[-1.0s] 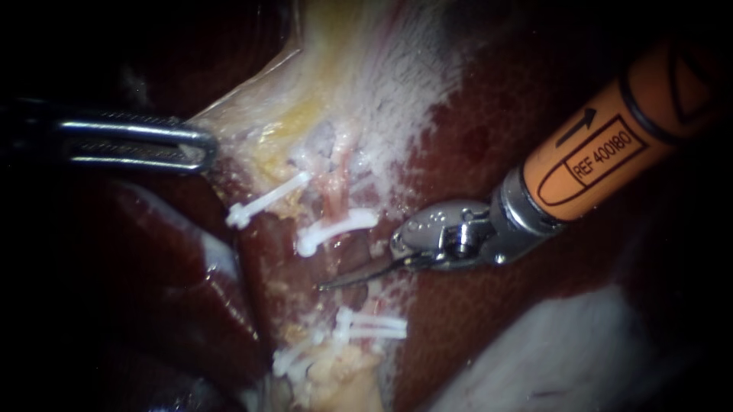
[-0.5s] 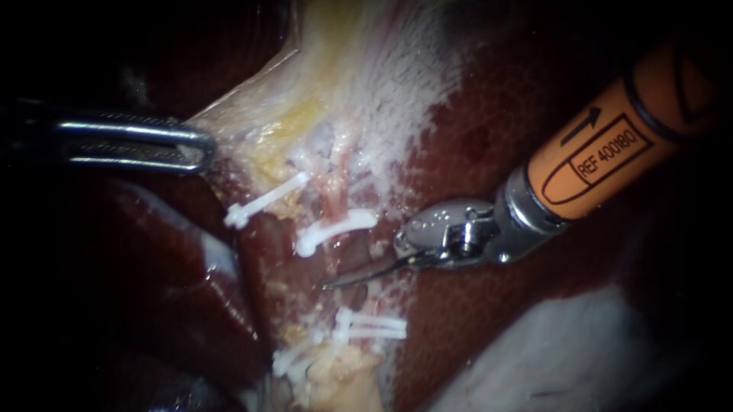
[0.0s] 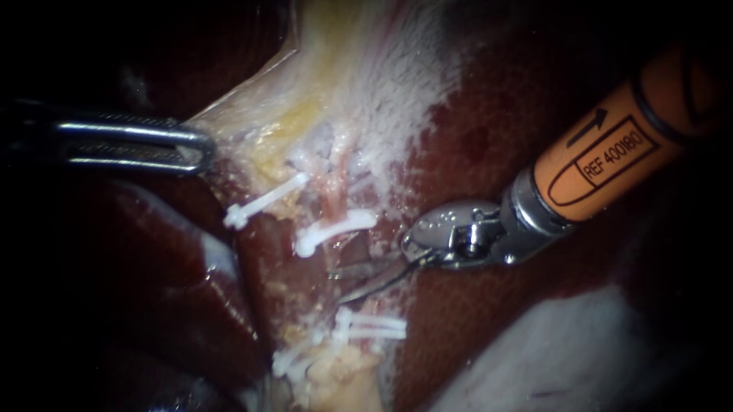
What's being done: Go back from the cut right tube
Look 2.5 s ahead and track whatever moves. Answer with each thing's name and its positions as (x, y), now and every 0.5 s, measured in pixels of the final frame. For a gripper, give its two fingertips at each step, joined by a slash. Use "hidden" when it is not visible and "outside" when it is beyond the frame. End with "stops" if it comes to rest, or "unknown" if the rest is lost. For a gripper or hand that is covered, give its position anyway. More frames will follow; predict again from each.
yellowish gallbladder tissue: (309, 112) (308, 113) (308, 113) (314, 115) (321, 117) (328, 119)
straight white clip: (265, 199) (263, 200) (261, 200) (280, 206) (303, 213) (326, 220)
curved white clip: (334, 230) (333, 230) (333, 230) (346, 228) (361, 226) (376, 224)
left gripper (forceps): (212, 143)/(208, 161) (210, 143)/(207, 161) (210, 144)/(206, 162) (232, 154)/(228, 171) (260, 165)/(255, 181) (288, 177)/(282, 191)
right gripper (scissors): (329, 274)/(338, 302) (346, 269)/(356, 308) (424, 226)/(445, 282) (446, 209)/(469, 271) (449, 202)/(472, 266) (453, 195)/(476, 262)

